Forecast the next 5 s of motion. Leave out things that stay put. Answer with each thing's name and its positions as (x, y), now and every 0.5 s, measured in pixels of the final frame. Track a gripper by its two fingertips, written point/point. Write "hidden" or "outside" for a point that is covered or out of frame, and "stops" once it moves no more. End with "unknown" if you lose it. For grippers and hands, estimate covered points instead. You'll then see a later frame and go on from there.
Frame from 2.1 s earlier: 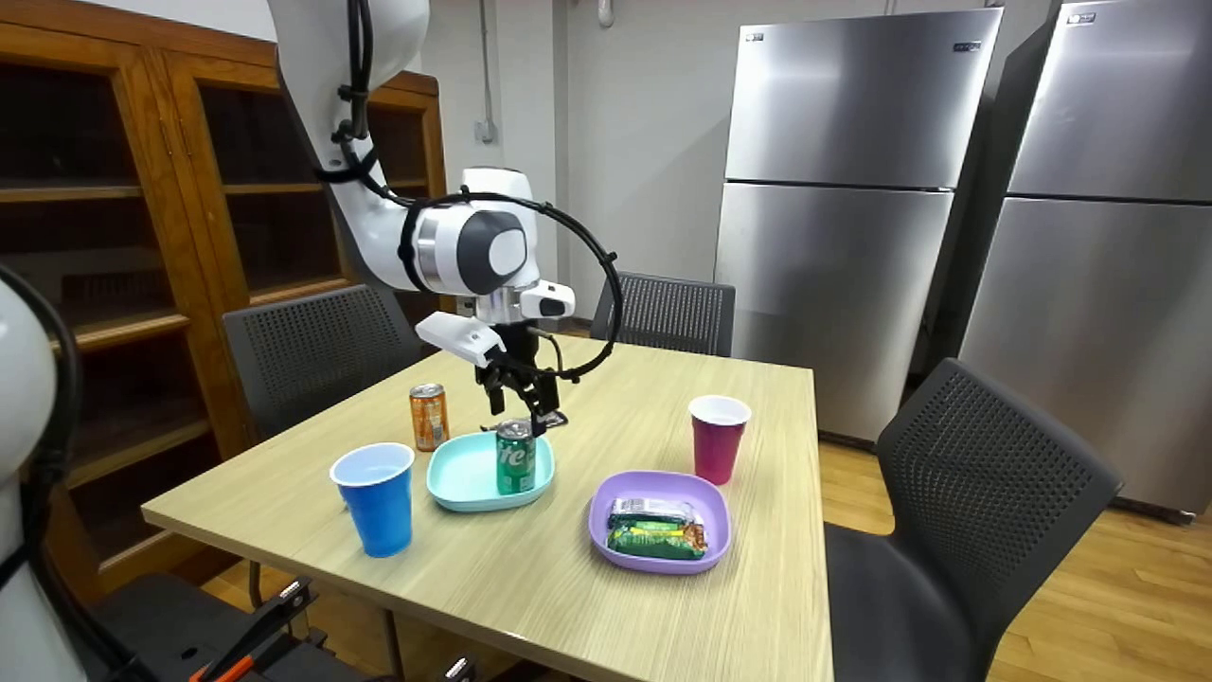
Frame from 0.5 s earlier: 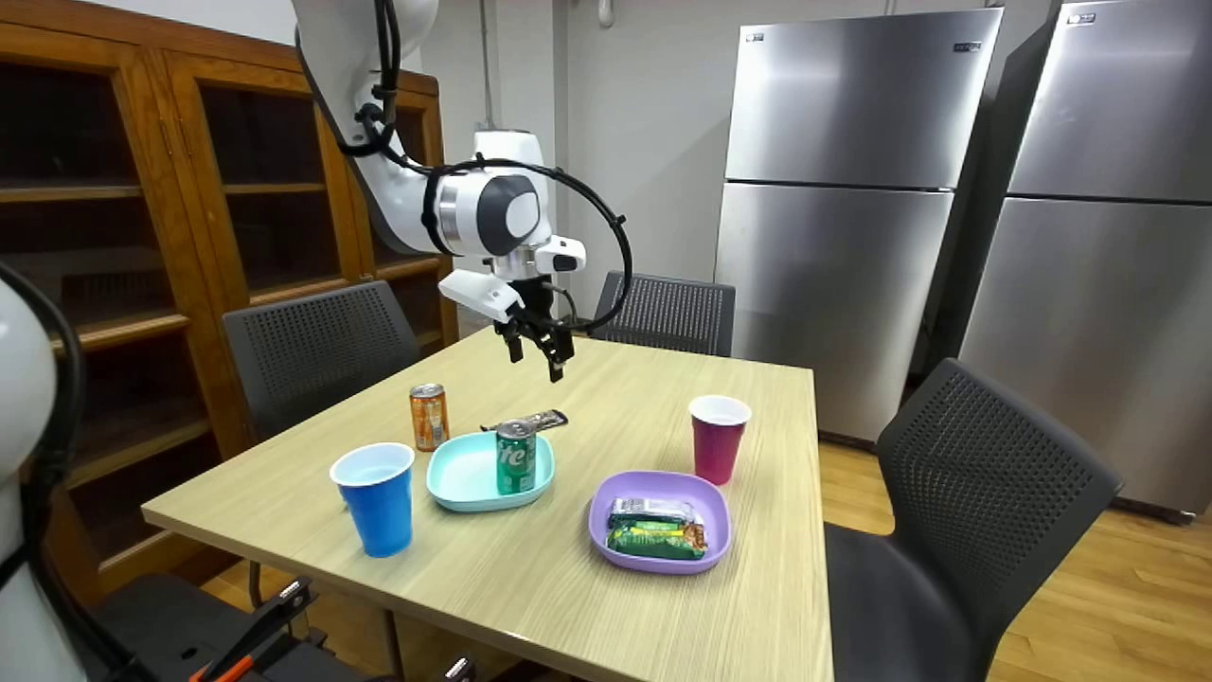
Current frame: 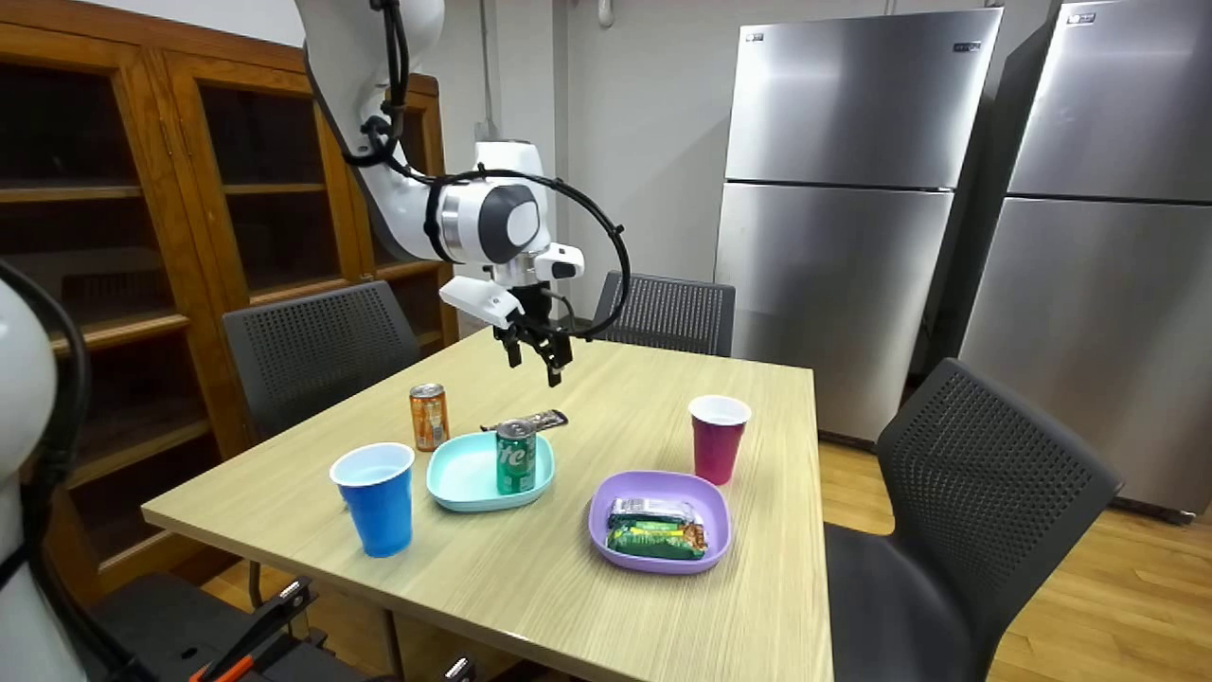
dark wrapped candy bar: (525, 424) (525, 424) (525, 424) (525, 424) (525, 424) (525, 424) (525, 424) (525, 422) (527, 416) (530, 401) (532, 383)
gripper: (555, 383)/(516, 366) (545, 391)/(509, 376) (545, 406)/(510, 392) (544, 414)/(512, 399) (543, 418)/(511, 402) (544, 422)/(513, 407) (543, 424)/(515, 411) (534, 424)/(525, 419) (534, 421)/(527, 417) (536, 388)/(536, 388) (537, 372)/(537, 372)

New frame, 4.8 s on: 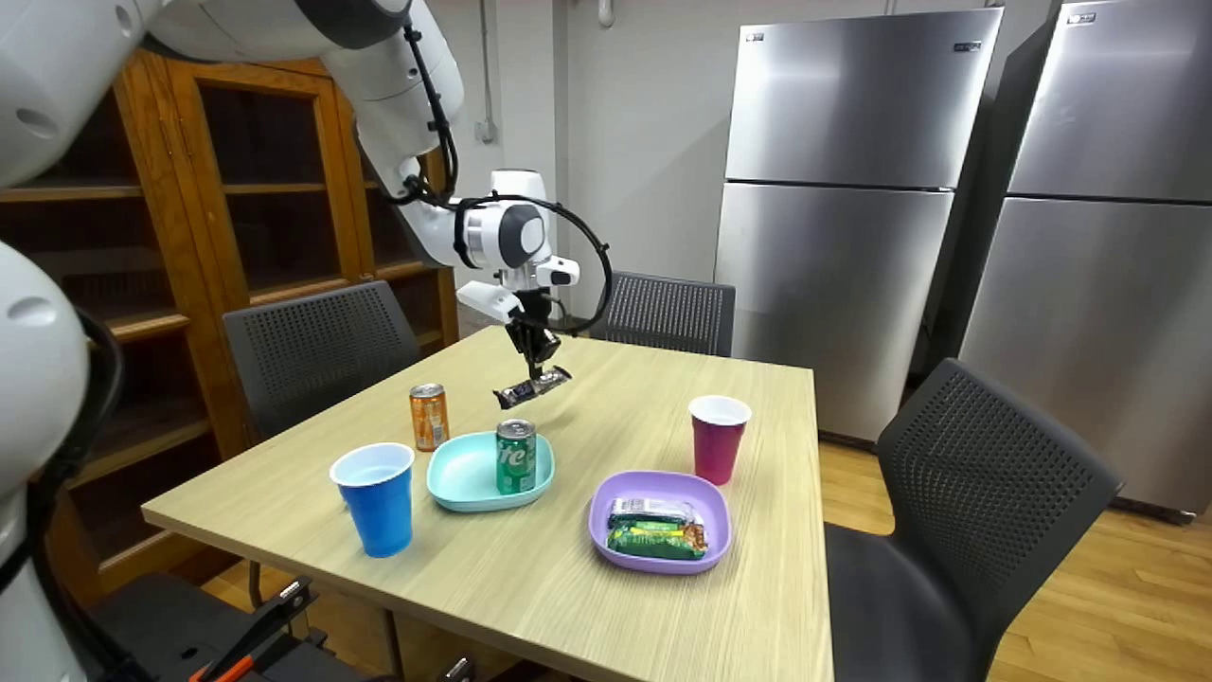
dark wrapped candy bar: (532, 386) (535, 382) (543, 386) (556, 390) (587, 402) (615, 423) (634, 448) (646, 463) (652, 473) (657, 486) (659, 494)
gripper: (537, 377)/(537, 377) (539, 369)/(539, 368) (548, 376)/(547, 376) (560, 378)/(560, 378) (596, 390)/(595, 390) (625, 410)/(625, 410) (641, 438)/(641, 438) (655, 455)/(655, 454) (661, 463)/(661, 463) (662, 462)/(659, 450) (653, 424)/(642, 399)

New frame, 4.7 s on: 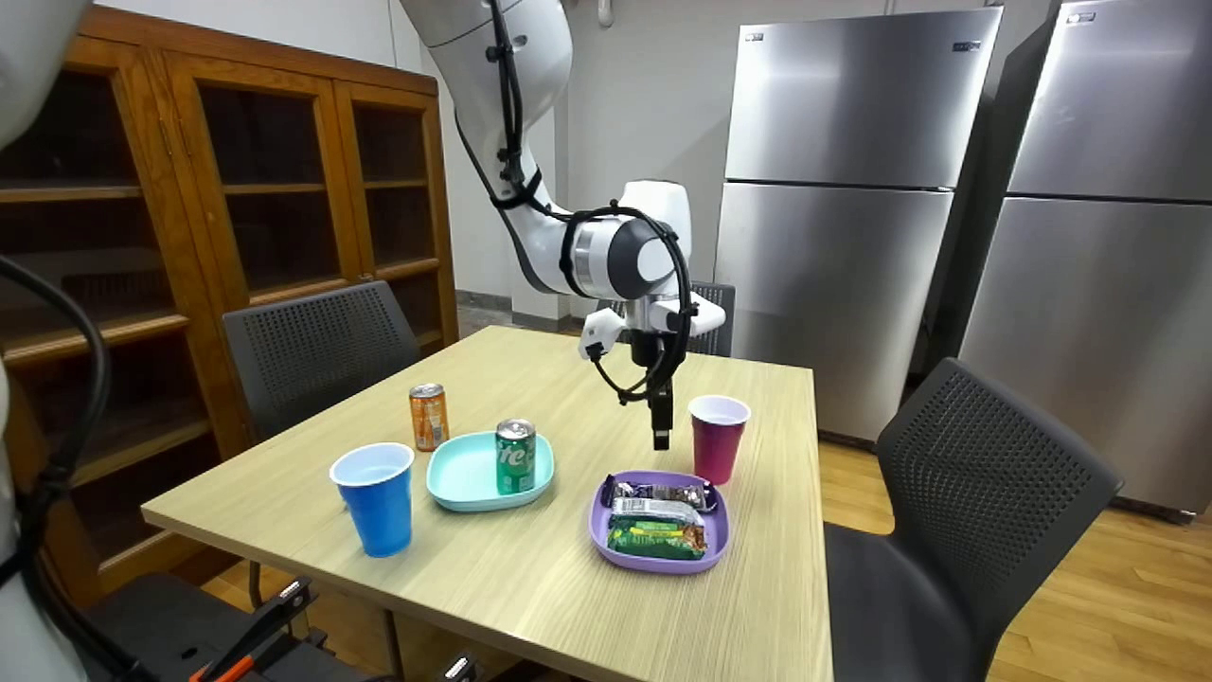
gripper: (663, 450)/(658, 431) (633, 400)/(619, 376) (579, 368)/(561, 345) (537, 357)/(514, 337) (537, 357)/(513, 337) (537, 357)/(513, 337) (492, 350)/(464, 333) (456, 367)/(422, 354) (460, 377)/(423, 367) (456, 387)/(416, 378) (449, 394)/(409, 386)

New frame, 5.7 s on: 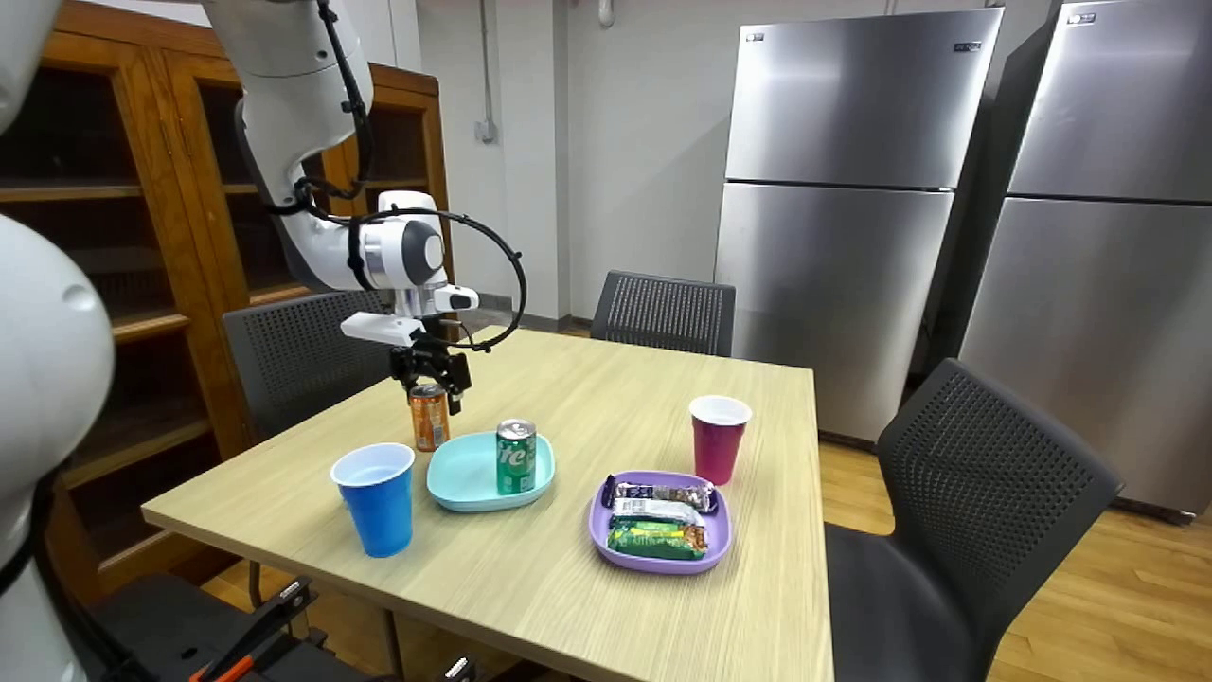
orange soda can: (430, 417) (432, 418) (439, 415) (460, 390) (477, 383) (485, 397) (482, 409) (477, 416) (475, 423) (474, 428) (473, 433)
gripper: (455, 411)/(416, 404) (453, 412)/(420, 406) (454, 410)/(429, 404) (474, 384)/(453, 375) (492, 378)/(473, 369) (498, 394)/(480, 384) (493, 406)/(475, 396) (488, 413)/(469, 403) (487, 419)/(468, 408) (486, 423)/(469, 411) (483, 429)/(466, 416)

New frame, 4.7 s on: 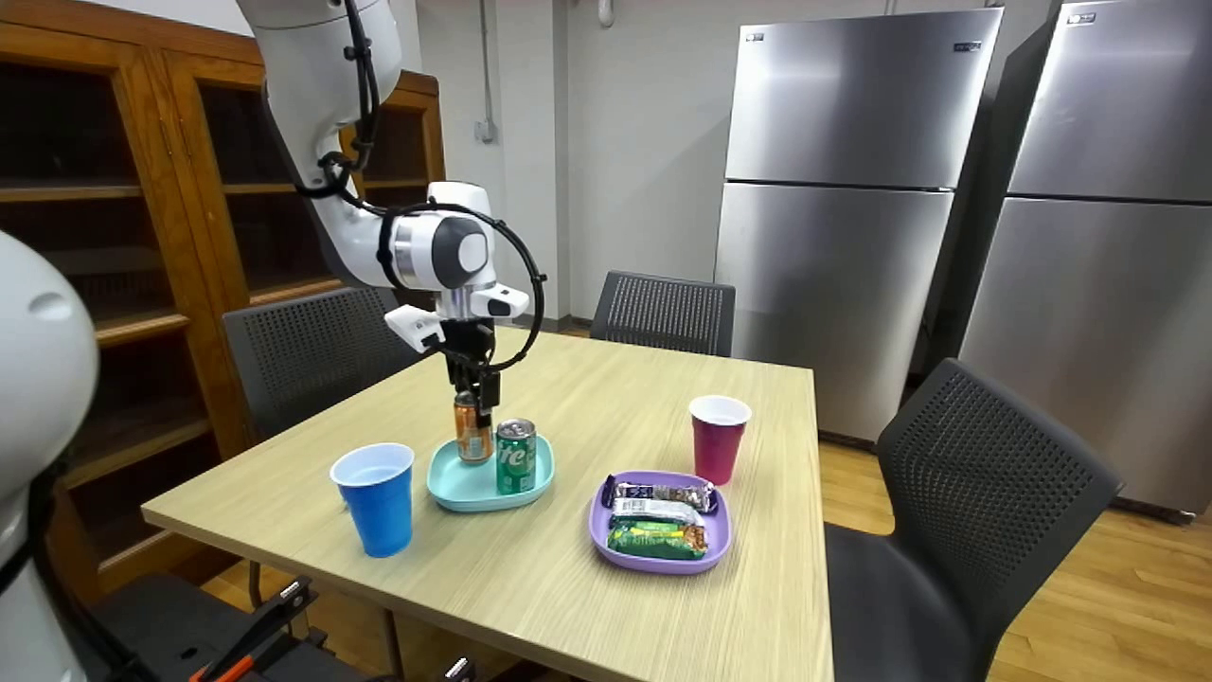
gripper: (485, 425)/(467, 413) (485, 427)/(463, 411) (494, 394)/(466, 375) (501, 369)/(466, 352) (484, 364)/(440, 352) (484, 364)/(441, 352) (472, 359)/(426, 351) (435, 353)/(384, 350) (417, 380)/(364, 377) (415, 418)/(362, 414) (414, 446)/(361, 442)

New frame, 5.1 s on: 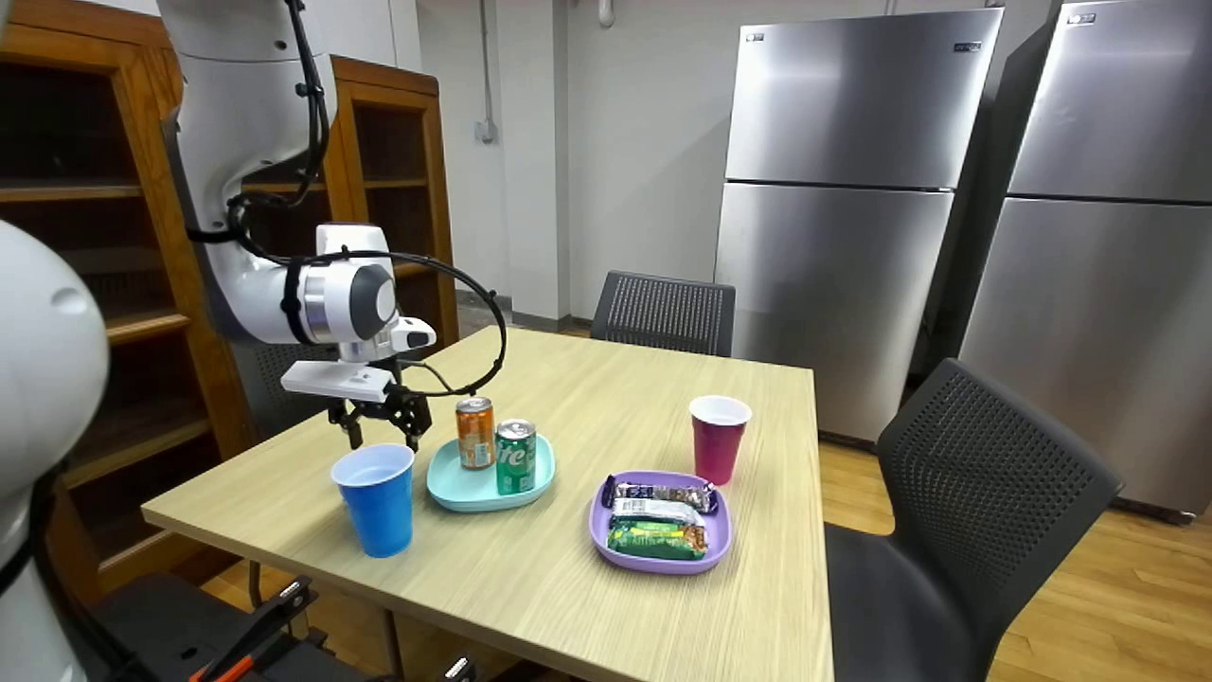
orange and green snack bar: (369, 479) (369, 479) (369, 479) (369, 479) (369, 465) (370, 417) (390, 358) (422, 325) (468, 316) (519, 317) (570, 336)
gripper: (412, 450)/(359, 445) (401, 459)/(347, 455) (401, 459)/(345, 457) (391, 464)/(358, 463) (387, 462)/(362, 462) (384, 408)/(360, 407) (406, 349)/(382, 347) (439, 316)/(416, 314) (480, 303)/(457, 301) (538, 309)/(515, 307) (590, 328)/(567, 324)

